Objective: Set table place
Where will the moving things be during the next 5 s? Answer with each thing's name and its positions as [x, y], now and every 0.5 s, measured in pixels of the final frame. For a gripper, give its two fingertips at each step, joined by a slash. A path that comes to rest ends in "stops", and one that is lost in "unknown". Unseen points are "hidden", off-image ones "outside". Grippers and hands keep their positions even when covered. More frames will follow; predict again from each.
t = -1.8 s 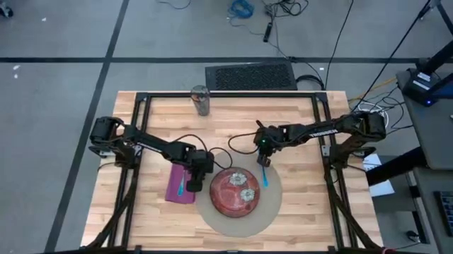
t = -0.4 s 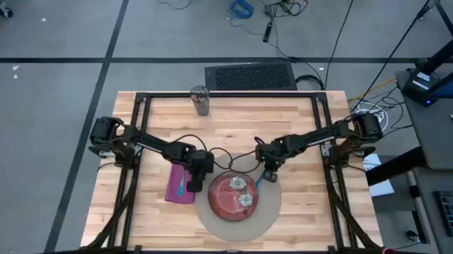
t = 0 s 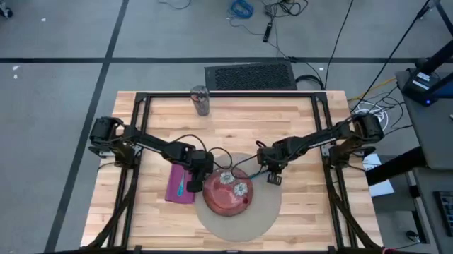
iridescent blue knife: [263, 171] [263, 168] [264, 162] [264, 163] [264, 164] [264, 167] [269, 178] [280, 183] [288, 183] stops
right gripper: [268, 169]/[267, 167] [268, 167]/[267, 164] [268, 161]/[267, 159] [268, 162]/[266, 160] [268, 163]/[266, 161] [268, 167]/[267, 165] [273, 178]/[271, 176] [282, 183]/[280, 181] [289, 184]/[287, 182] [293, 185]/[290, 184] [291, 187]/[288, 186]

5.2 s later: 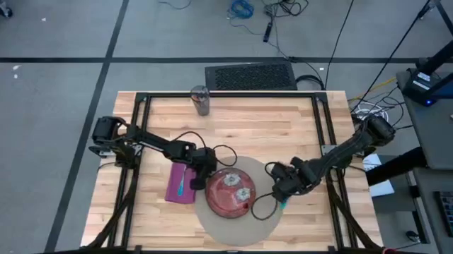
right gripper: [290, 188]/[287, 187] [289, 188]/[287, 187] [289, 189]/[286, 188] [288, 189]/[285, 188] [287, 189]/[285, 188] [287, 188]/[284, 188] [286, 188]/[283, 187] [287, 188]/[281, 185] [286, 194]/[277, 188] [281, 206]/[271, 199] [271, 206]/[267, 202]

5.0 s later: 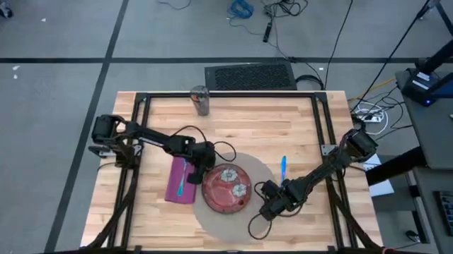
red plate with white flowers: [226, 188] [229, 181] [224, 179] stops
round gray placemat: [236, 197] [236, 190] stops
purple napkin: [182, 178] [182, 178] [182, 178] [182, 178] [182, 178] [182, 178] [182, 178] [180, 180] [175, 184] stops
iridescent fork: [183, 175] [183, 175] [183, 175] [182, 175] [182, 175] [182, 175] [182, 175] [179, 178] [174, 181] stops
left gripper: [206, 172]/[207, 170] [207, 166]/[209, 164] [203, 164]/[205, 160] [197, 164]/[200, 157] [189, 162]/[192, 153] [181, 169]/[185, 160] [177, 179]/[179, 172] [174, 182]/[175, 179] [170, 185]/[172, 183] [171, 186]/[172, 181] [175, 185]/[177, 174]
right gripper: [271, 206]/[267, 202] [268, 197]/[265, 195] [270, 198]/[268, 195] [268, 198]/[266, 195] [266, 197]/[264, 195] [265, 196]/[263, 194] [264, 196]/[262, 193] [260, 195]/[258, 191] [257, 195]/[253, 189] [253, 194]/[249, 186] [247, 191]/[242, 181]

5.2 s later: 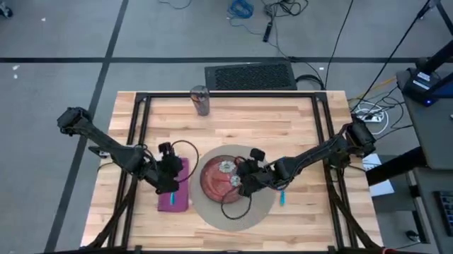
left gripper: [177, 184]/[179, 171] [186, 164]/[187, 151] [187, 158]/[189, 145] stops
right gripper: [244, 190]/[240, 179] [223, 146]/[223, 131] [209, 111]/[211, 96] [202, 103]/[205, 88] [198, 102]/[201, 87] [194, 101]/[198, 87] [193, 101]/[197, 89] [194, 99]/[197, 92] [195, 97]/[196, 95] stops

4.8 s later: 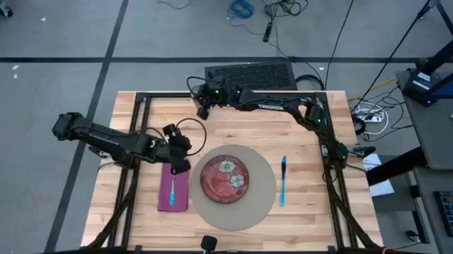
iridescent spoon: [200, 100] [199, 95] [199, 89] [207, 84] [235, 113] [268, 155] [291, 176] [306, 185] stops
right gripper: [194, 97]/[195, 94] [194, 90]/[195, 88] [194, 84]/[195, 81] [202, 81]/[203, 78] [231, 110]/[232, 107] [266, 153]/[265, 151] [290, 174]/[288, 173] [306, 182]/[303, 182] stops

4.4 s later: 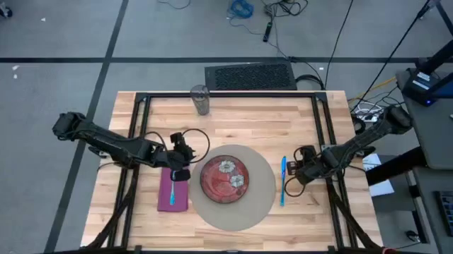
iridescent spoon: [306, 182] [306, 183] [306, 184] [305, 185] [304, 185] [300, 182] [297, 179] [295, 180] stops
left gripper: [193, 163]/[195, 150] [193, 163]/[195, 150] [193, 163]/[195, 150] [193, 163]/[195, 150] [193, 164]/[195, 151] [193, 164]/[195, 151] [194, 164]/[196, 151] [194, 167]/[195, 155] [193, 171]/[195, 160] stops
right gripper: [306, 181]/[304, 181] [307, 183]/[304, 183] [308, 185]/[305, 185] [307, 185]/[304, 186] [306, 185]/[303, 186] [302, 182]/[299, 183] [299, 181]/[296, 181] [297, 181]/[294, 182] [295, 183]/[293, 183] [296, 184]/[291, 183] [296, 185]/[288, 182]

